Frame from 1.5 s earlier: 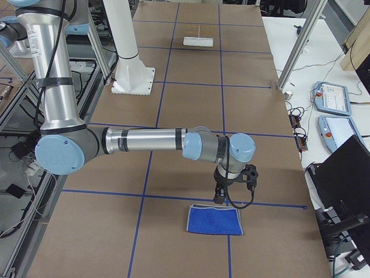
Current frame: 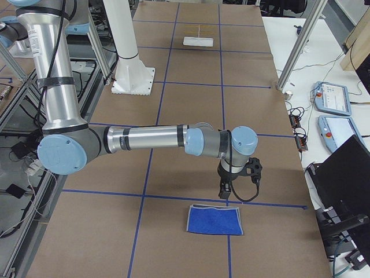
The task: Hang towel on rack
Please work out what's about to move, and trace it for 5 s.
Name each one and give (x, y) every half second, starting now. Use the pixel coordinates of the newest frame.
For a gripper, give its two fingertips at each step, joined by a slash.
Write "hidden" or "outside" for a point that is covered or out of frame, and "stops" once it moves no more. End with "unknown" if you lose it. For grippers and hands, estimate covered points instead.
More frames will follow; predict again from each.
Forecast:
blue towel: (214, 220) (214, 220) (214, 220) (214, 220) (214, 220) (214, 220) (214, 220) (214, 220) (224, 217) (238, 205) (241, 175)
robot's right gripper: (221, 174)/(221, 195) (219, 178)/(219, 198) (212, 191)/(212, 212) (204, 209)/(204, 230) (196, 211)/(195, 232) (192, 214)/(190, 235) (191, 217)/(189, 237) (191, 222)/(191, 231) (198, 221)/(198, 221) (222, 197)/(222, 197) (242, 157)/(242, 157)

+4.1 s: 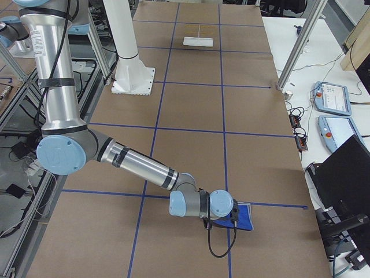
blue towel: (229, 216) (242, 201) (240, 165) (238, 127) (233, 99) (224, 85) (215, 72) (209, 64) (207, 63) stops
robot's left gripper: outside outside outside (224, 11)/(228, 14) (219, 28)/(227, 30) (211, 43)/(222, 44) (205, 49)/(217, 50) (205, 50)/(217, 50) (206, 49)/(218, 49) (206, 49)/(218, 48) (208, 50)/(216, 50)
robot's right gripper: (203, 216)/(203, 217) (229, 188)/(229, 188) (244, 144)/(244, 145) (245, 101)/(244, 101) (234, 77)/(234, 78) (223, 63)/(223, 63) (211, 51)/(211, 52) (207, 48)/(207, 48) (205, 47)/(205, 47) stops

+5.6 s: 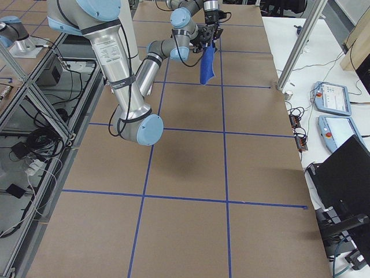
blue towel: (208, 63) (206, 51) (204, 39) (203, 33) (203, 31) (203, 29) (203, 28) (202, 26) (202, 29) (202, 32) (202, 32)
robot's left gripper: (213, 49)/(213, 49) (209, 43)/(209, 43) (208, 33)/(208, 33) (211, 25)/(211, 25) (209, 20)/(209, 20) (206, 20)/(206, 20) (203, 17)/(203, 17) (204, 16)/(204, 16) (205, 16)/(206, 18) (210, 8)/(210, 13) outside/(211, 5)
robot's right gripper: (204, 45)/(203, 49) (210, 50)/(207, 65) (213, 77)/(211, 91) (213, 94)/(211, 107) (217, 110)/(214, 122) (220, 119)/(219, 133) (220, 134)/(221, 150) (219, 135)/(221, 152) (219, 136)/(220, 153) (212, 147)/(212, 164) (216, 163)/(215, 182)

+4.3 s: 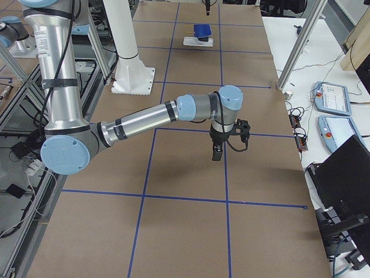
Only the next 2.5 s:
robot's left gripper: (207, 13)/(207, 17) (212, 1)/(212, 7) outside/(211, 5) outside/(214, 4) outside/(216, 1) outside/(215, 1)
robot's right gripper: (215, 141)/(216, 158) (214, 155)/(213, 173) (215, 168)/(214, 187) (210, 173)/(209, 192) (207, 179)/(207, 199) (210, 182)/(208, 203)

